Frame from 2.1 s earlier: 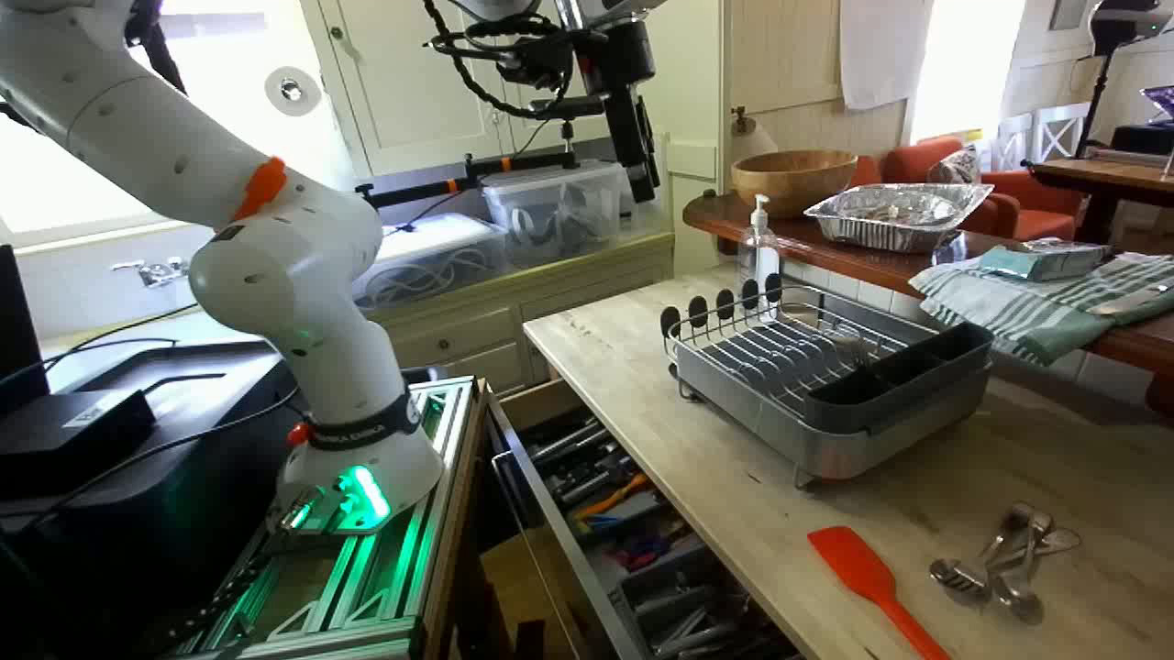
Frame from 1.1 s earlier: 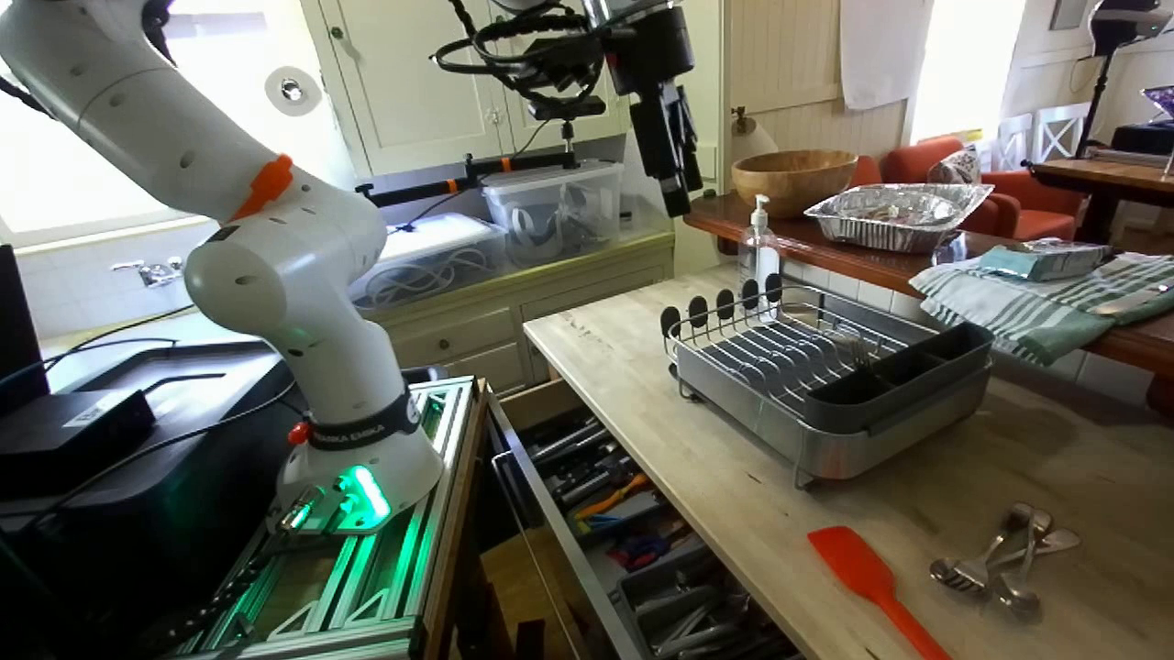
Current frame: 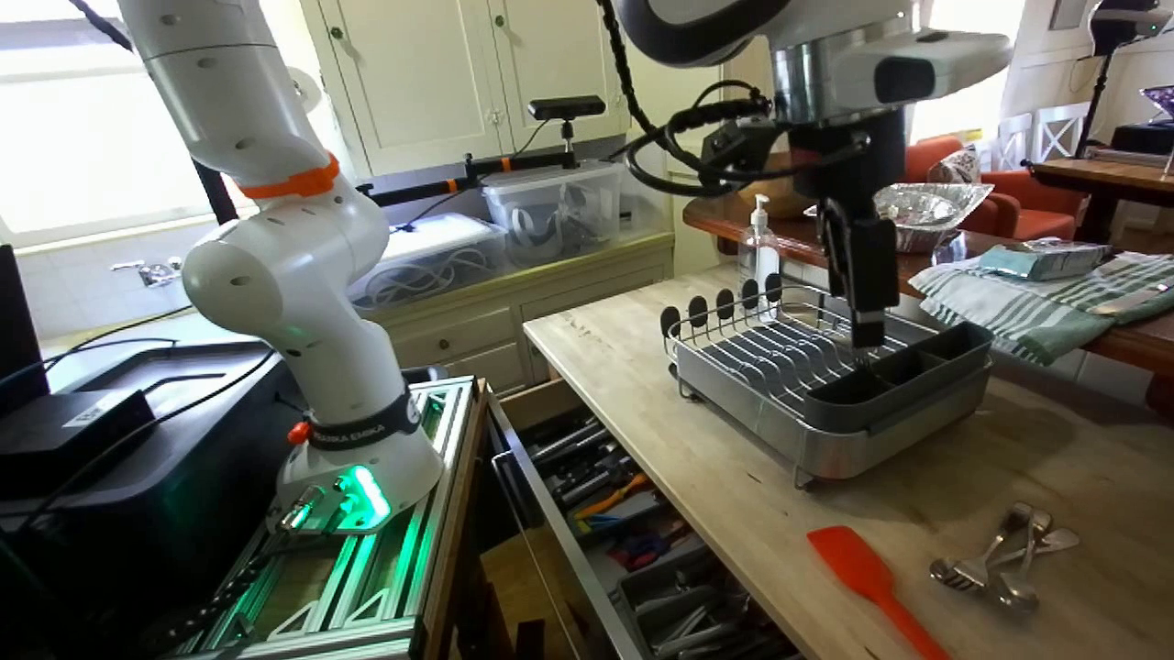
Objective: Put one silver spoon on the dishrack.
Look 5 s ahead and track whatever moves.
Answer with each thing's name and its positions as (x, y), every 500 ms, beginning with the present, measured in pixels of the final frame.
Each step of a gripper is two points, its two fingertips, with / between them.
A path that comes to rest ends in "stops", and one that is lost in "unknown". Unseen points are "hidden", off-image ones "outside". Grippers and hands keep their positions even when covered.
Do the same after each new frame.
gripper: (868, 346)/(842, 300) (901, 373)/(872, 321) (937, 393)/(899, 339) (1011, 460)/(944, 394) (1036, 495)/(957, 426) (1062, 495)/(973, 429) (1097, 504)/(992, 447) (1137, 541)/(1019, 483) (1152, 555)/(1030, 496) (1144, 534)/(1018, 492) (1124, 568)/(1001, 524)

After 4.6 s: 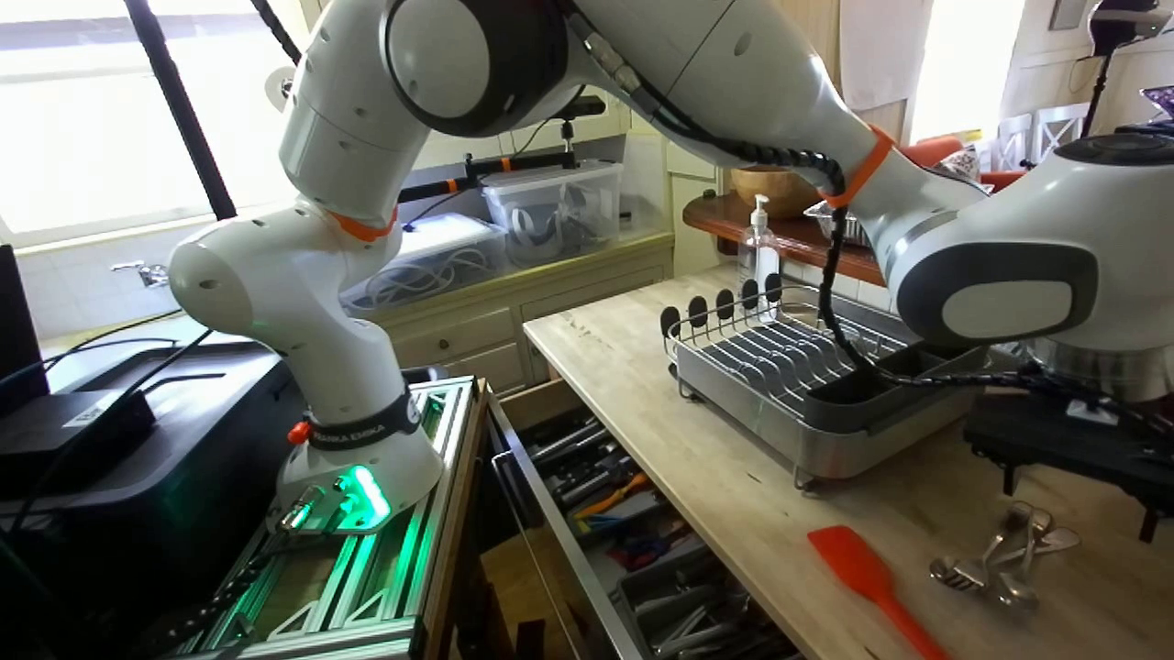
gripper: (1142, 536)/(1016, 495) (1119, 574)/(998, 529) (1110, 588)/(993, 538) (1123, 597)/(1004, 544) (1132, 607)/(1012, 553) (1134, 616)/(1013, 560) (1130, 625)/(1011, 568) (1105, 618)/(1033, 584) (1134, 627)/(1014, 570) (1121, 623)/(1024, 577) (1112, 616)/(1037, 581)

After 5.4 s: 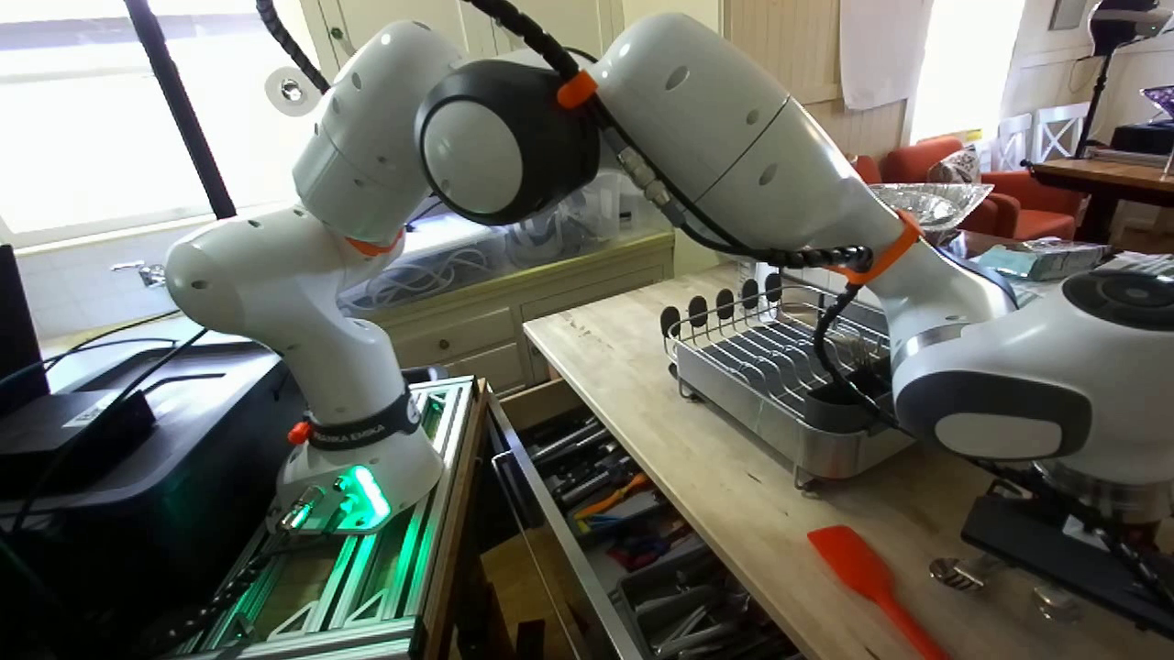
silver spoon: (1049, 577) (1053, 577) (1058, 582) (1066, 583) (1099, 577) (1127, 554) (1129, 512) (1072, 462) (994, 411) (938, 375) (925, 372)
gripper: (1138, 623)/(1017, 567) (1101, 608)/(1040, 581) (1075, 595)/(1064, 590) (1081, 593)/(1070, 589) (1125, 590)/(1113, 586) (1139, 554)/(1126, 551) (1144, 515)/(1130, 514) (1078, 446)/(1066, 448) (984, 396)/(975, 398) (937, 384)/(928, 387) (917, 377)/(909, 381)

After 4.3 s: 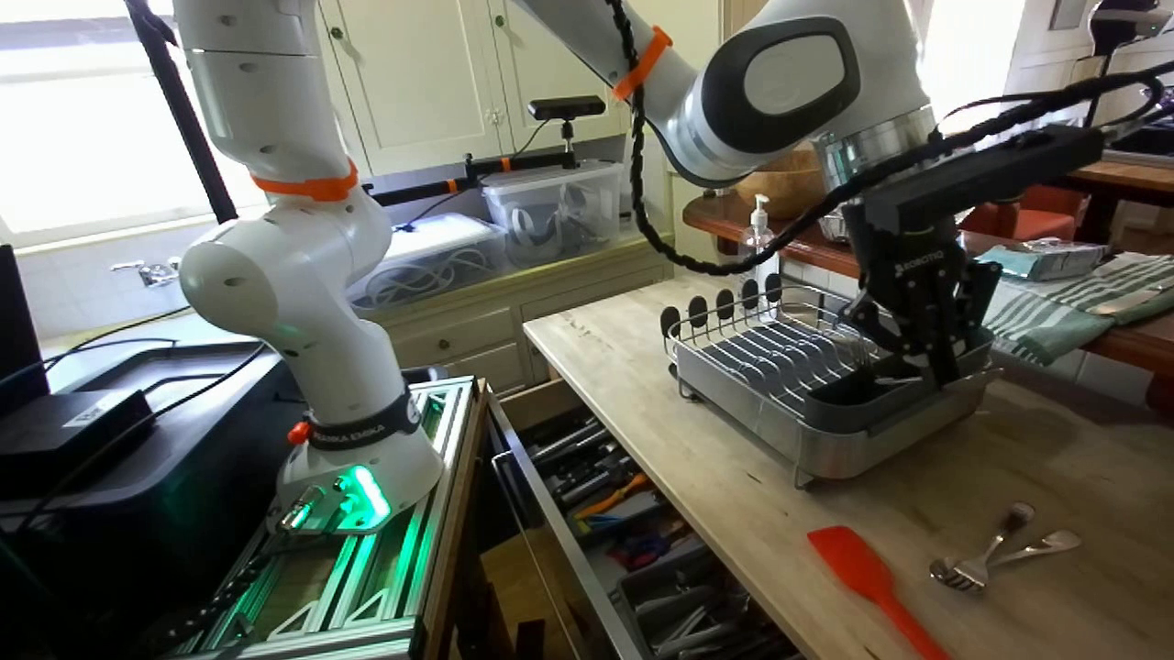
silver spoon: (943, 376) (930, 373) (917, 370) (904, 367) (894, 374) (885, 381) (877, 387) stops
gripper: (950, 386)/(941, 389) (918, 380)/(910, 384) (917, 369)/(910, 372) (911, 369)/(905, 373) (900, 374)/(894, 377) (894, 382)/(889, 385) (900, 376)/(871, 393) (911, 353)/(850, 389) (924, 323)/(860, 365) (922, 308)/(838, 346) (911, 302)/(816, 318)

